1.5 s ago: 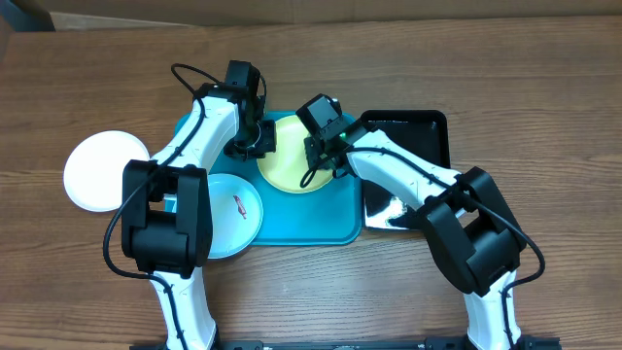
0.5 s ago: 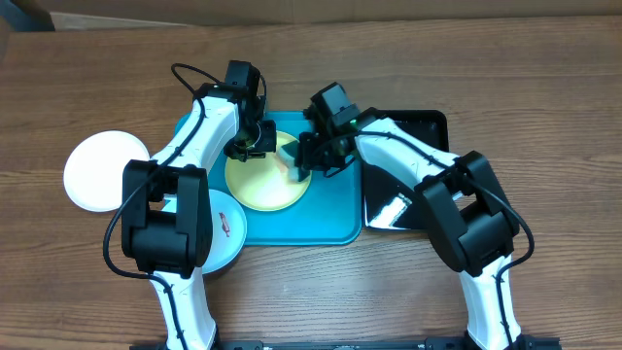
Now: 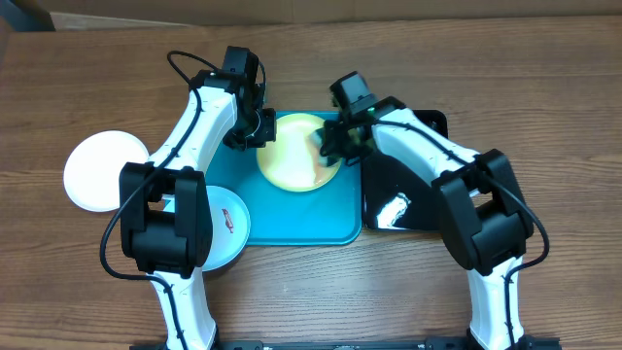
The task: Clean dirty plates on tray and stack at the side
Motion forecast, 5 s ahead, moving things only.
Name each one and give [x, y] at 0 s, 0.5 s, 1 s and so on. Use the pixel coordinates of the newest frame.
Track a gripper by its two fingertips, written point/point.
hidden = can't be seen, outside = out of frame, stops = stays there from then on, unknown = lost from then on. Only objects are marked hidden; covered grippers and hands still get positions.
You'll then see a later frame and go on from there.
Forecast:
yellow plate: [298, 152] [304, 151] [310, 151] stops
green sponge: [324, 146] [329, 144] [335, 143] [336, 143] [332, 145] [319, 147] [356, 133] [409, 145] [406, 163] [405, 161] [404, 158]
robot's left gripper: [263, 143]/[264, 142] [261, 146]/[279, 144] [271, 152]/[276, 152] stops
robot's right gripper: [336, 148]/[336, 148] [345, 145]/[345, 145] [346, 145]/[346, 145] [346, 146]/[346, 146] [342, 148]/[342, 148] [310, 154]/[310, 154] [367, 130]/[367, 130] [415, 145]/[415, 145] [410, 163]/[412, 163] [408, 165]/[412, 165] [411, 157]/[411, 157]

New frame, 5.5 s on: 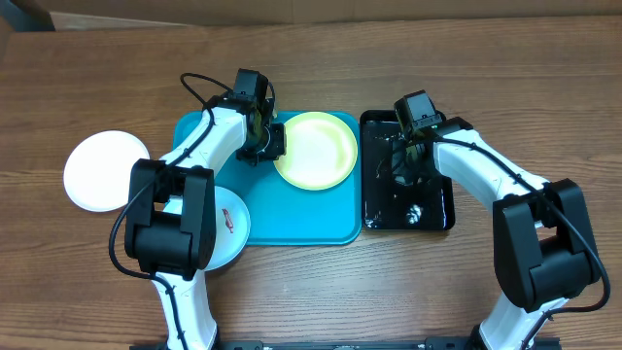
yellow plate: [315, 151] [315, 151] [315, 151] [315, 151] [314, 152] [309, 157] [317, 149] [324, 142] [337, 136] [358, 131] [392, 129]
robot's left gripper: [274, 154]/[278, 153] [274, 154]/[278, 153] [274, 154]/[278, 153] [274, 154]/[278, 153] [270, 154]/[280, 153] [268, 159]/[268, 159] [257, 132]/[257, 132] [272, 124]/[272, 124] [298, 129]/[298, 129] [318, 113]/[318, 113] [361, 117]/[361, 117]
robot's right gripper: [411, 166]/[411, 166] [414, 160]/[414, 160] [410, 171]/[415, 172] [401, 152]/[425, 152] [426, 123]/[466, 129] [444, 120]/[493, 132] [444, 120]/[493, 132] [443, 104]/[489, 118] [551, 106]/[586, 141] [577, 113]/[608, 152] [577, 113]/[608, 151]

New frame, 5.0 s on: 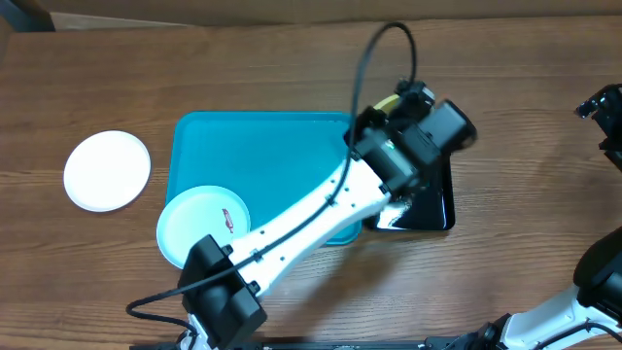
yellow plate: [392, 129] [408, 137] [415, 143] [369, 129] [269, 103] [128, 136] [103, 175] [106, 171] stops
robot's left gripper: [361, 117]/[361, 117] [385, 123]/[385, 123] [392, 128]/[392, 128] [365, 126]/[365, 126] [216, 104]/[216, 104] [95, 178]/[95, 178] [73, 222]/[83, 186] [124, 208]/[147, 169] [170, 231]/[182, 223] [170, 249]/[187, 236] [160, 261]/[176, 248]

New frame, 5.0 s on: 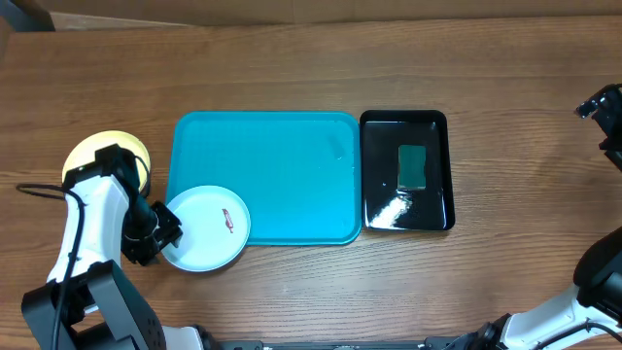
light blue plate: [203, 228] [220, 206] [237, 184] [284, 167] [293, 176] [293, 178] [293, 177] stops
robot's left gripper: [160, 261]/[176, 248] [176, 264]/[176, 264] [197, 220]/[197, 220] [247, 178]/[247, 178] [245, 181]/[263, 175] [238, 169]/[257, 166] [248, 177]/[256, 175] stops
robot's right gripper: [577, 113]/[608, 151] [577, 113]/[608, 151] [577, 113]/[608, 151] [577, 113]/[608, 151] [577, 113]/[608, 151] [577, 113]/[608, 151] [577, 113]/[608, 151] [566, 104]/[593, 140] [468, 127]/[505, 143] [418, 152]/[457, 155] [398, 163]/[430, 163]

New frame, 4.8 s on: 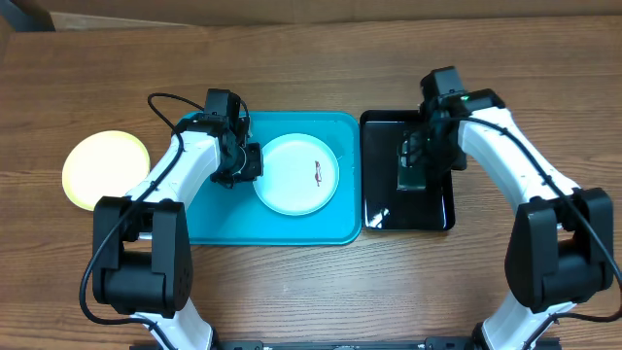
robot's right gripper: [406, 162]/[439, 163] [399, 163]/[430, 163] [399, 169]/[429, 168] [403, 171]/[424, 171] [412, 171]/[413, 171] [412, 171]/[413, 171] [413, 172]/[413, 172] [414, 175]/[414, 175] [414, 175]/[414, 175] [413, 157]/[413, 157] [408, 160]/[408, 160]

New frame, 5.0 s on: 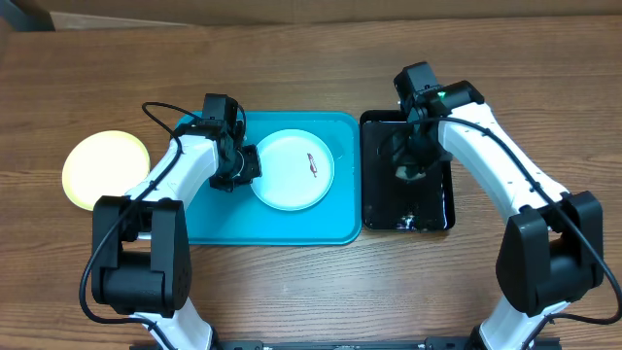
green sponge: [409, 160] [404, 163] [422, 190] [414, 185] [407, 180] [401, 172] [396, 165] hidden hidden hidden hidden
robot's right gripper: [408, 160]/[408, 160] [407, 163]/[407, 163] [424, 190]/[424, 190] [420, 193]/[420, 193] [408, 167]/[408, 167] [407, 165]/[407, 165] [405, 163]/[405, 163] [338, 156]/[338, 156] [319, 156]/[319, 156] [319, 162]/[319, 162] [322, 168]/[322, 168]

